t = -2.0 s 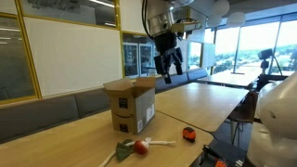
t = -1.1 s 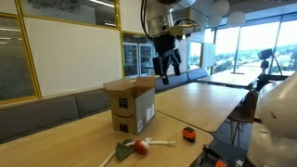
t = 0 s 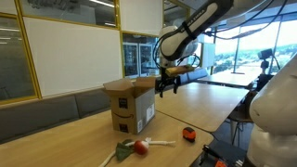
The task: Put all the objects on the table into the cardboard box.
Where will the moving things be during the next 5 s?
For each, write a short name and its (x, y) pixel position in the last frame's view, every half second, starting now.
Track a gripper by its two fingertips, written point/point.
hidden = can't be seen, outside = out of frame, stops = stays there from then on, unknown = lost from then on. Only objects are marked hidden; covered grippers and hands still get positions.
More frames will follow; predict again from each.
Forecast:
orange and black tape measure: (189, 135) (189, 135) (189, 135) (189, 135) (189, 135) (189, 135) (189, 135) (189, 135) (189, 135) (190, 135) (189, 125)
gripper: (175, 93)/(162, 97) (183, 98)/(170, 100) (190, 103)/(178, 105) (194, 114)/(183, 116) (193, 118)/(182, 120) (196, 126)/(185, 127) (193, 130)/(183, 132) (195, 133)/(184, 136) (194, 132)/(184, 135) (192, 134)/(186, 135) (192, 125)/(185, 127)

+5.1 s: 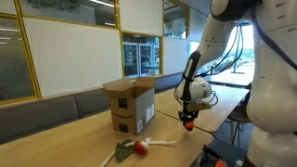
orange and black tape measure: (188, 124) (177, 105) (164, 87) (152, 79) (140, 78) (136, 87) hidden hidden hidden hidden hidden
gripper: (191, 123)/(184, 125) (182, 102)/(175, 104) (168, 82)/(161, 83) (152, 74)/(145, 75) (141, 74)/(134, 74) (139, 83)/(132, 84) (139, 86)/(128, 86) (139, 82)/(128, 82) (143, 76)/(131, 76) (149, 80)/(134, 81) (157, 92)/(141, 93)

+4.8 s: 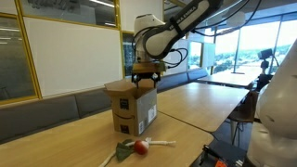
plush radish with green leaves: (133, 149) (133, 149) (133, 149) (133, 149) (133, 149) (132, 149) (132, 149) (131, 148) (132, 142) (134, 123) (134, 109)
gripper: (154, 87)/(138, 88) (159, 102)/(143, 103) (157, 115)/(141, 116) (155, 129)/(140, 130) (152, 138)/(137, 140) (149, 145)/(134, 147) (146, 149)/(135, 151) (141, 149)/(138, 149) (141, 140)/(139, 140) (143, 117)/(140, 118) (144, 103)/(141, 103)

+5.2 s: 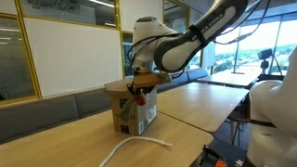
plush radish with green leaves: (133, 106) (124, 91) (120, 75) (124, 80) (129, 87) (134, 94) (135, 96) hidden hidden hidden hidden
gripper: (142, 98)/(139, 99) (133, 83)/(129, 83) (129, 68)/(126, 68) (132, 71)/(129, 71) (133, 84)/(131, 84) (136, 93)/(133, 93) (141, 96)/(133, 95) (140, 89)/(129, 87) (138, 79)/(125, 77) (134, 87)/(118, 86) (138, 95)/(122, 98)

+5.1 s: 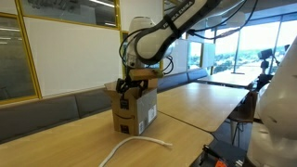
gripper: (139, 96)/(123, 99) (148, 103)/(136, 108) (153, 111)/(143, 118) (157, 119)/(149, 126) (159, 127)/(150, 134) (160, 131)/(151, 136) (162, 134)/(153, 139) (163, 139)/(154, 145) (162, 141)/(154, 146) (157, 144)/(155, 145) (159, 139)/(158, 140)

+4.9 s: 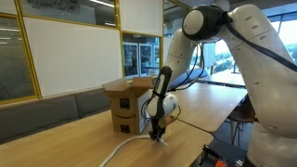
white rope: (129, 141) (131, 139) (136, 135) (141, 128) (142, 114) (140, 95) (138, 95) (138, 100) (139, 106) stops
gripper: (159, 141)/(158, 142) (157, 126)/(156, 127) (161, 110)/(160, 111) (160, 90)/(158, 91) (150, 73)/(149, 74) (142, 53)/(140, 53) (135, 57)/(133, 57) (135, 70)/(134, 70) (141, 84)/(140, 84) (145, 95)/(143, 95) (144, 95)/(137, 95)

